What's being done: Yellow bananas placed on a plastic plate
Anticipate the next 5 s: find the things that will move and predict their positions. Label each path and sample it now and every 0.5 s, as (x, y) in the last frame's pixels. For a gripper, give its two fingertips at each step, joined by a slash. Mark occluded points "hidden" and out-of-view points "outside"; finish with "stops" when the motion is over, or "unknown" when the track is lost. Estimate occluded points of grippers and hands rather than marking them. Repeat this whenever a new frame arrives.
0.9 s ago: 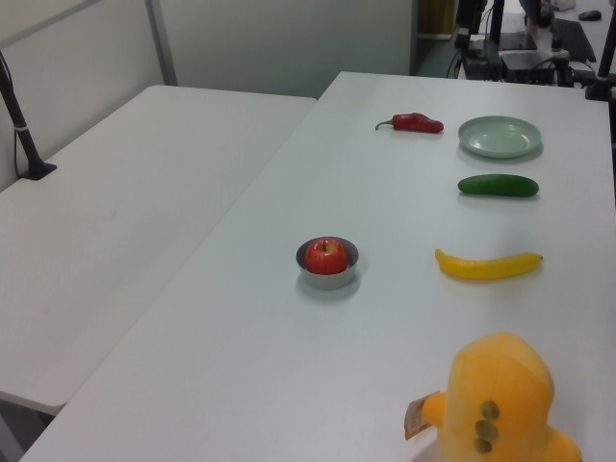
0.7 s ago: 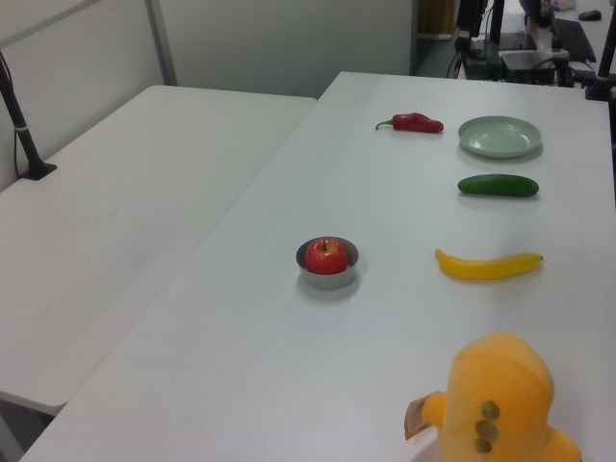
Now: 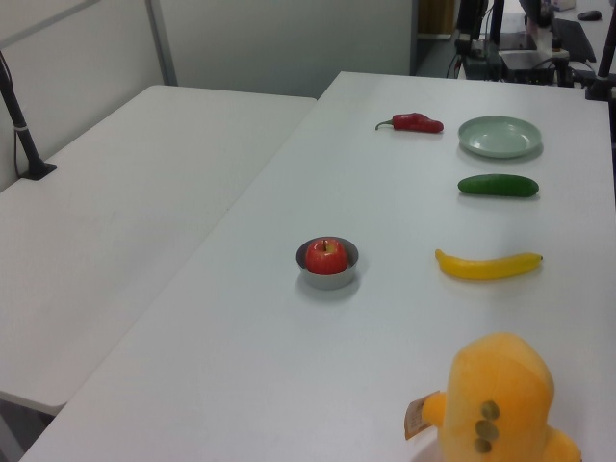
yellow banana: (489, 267) (489, 267) (489, 267) (489, 267) (489, 267) (489, 267) (489, 267) (489, 267) (488, 266) (487, 259) (480, 197)
gripper: (472, 42)/(463, 56) (472, 63)/(466, 79) (475, 99)/(481, 116) (485, 149)/(502, 169) (493, 199)/(513, 222) (489, 233)/(506, 260) (485, 246)/(503, 275) (484, 258)/(501, 285) (489, 272)/(495, 283) (490, 272)/(494, 281) (478, 213)/(480, 222)

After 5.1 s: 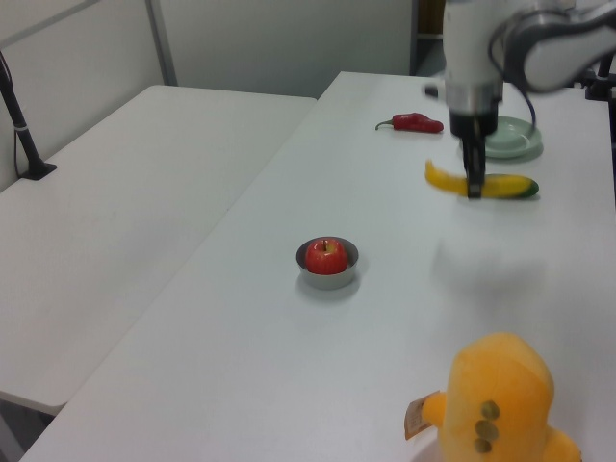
yellow banana: (478, 184) (476, 133) (481, 95) (484, 86) (484, 103) (489, 122) (492, 132) (496, 139) stops
gripper: (475, 197)/(476, 205) (470, 136)/(471, 142) (476, 103)/(477, 108) (481, 94)/(482, 99) (480, 110)/(480, 116) (485, 129)/(486, 135) (488, 139)/(488, 145) (487, 128)/(488, 146) (491, 81)/(491, 98) (501, 25)/(491, 36) (487, 28)/(473, 38)

